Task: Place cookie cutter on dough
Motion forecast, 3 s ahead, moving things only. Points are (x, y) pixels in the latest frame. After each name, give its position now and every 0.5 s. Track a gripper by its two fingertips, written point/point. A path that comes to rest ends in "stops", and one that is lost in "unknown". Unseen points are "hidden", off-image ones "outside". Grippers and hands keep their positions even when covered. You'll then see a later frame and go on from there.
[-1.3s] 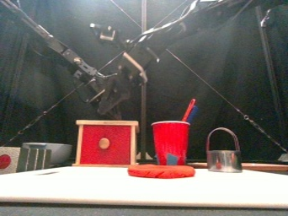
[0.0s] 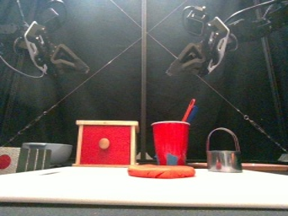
metal cookie cutter: (224, 153) (224, 153) (224, 153) (224, 153) (211, 147) (194, 138) (178, 130)
robot's left gripper: (84, 66)/(83, 62) (84, 66)/(82, 62) (84, 72)/(81, 68) (89, 73)/(87, 68) stops
robot's right gripper: (172, 64)/(171, 66) (174, 66)/(174, 68) (193, 82)/(192, 85) (219, 97)/(212, 108) (225, 123)/(217, 126) (220, 127)/(217, 128) (184, 97)/(182, 101)

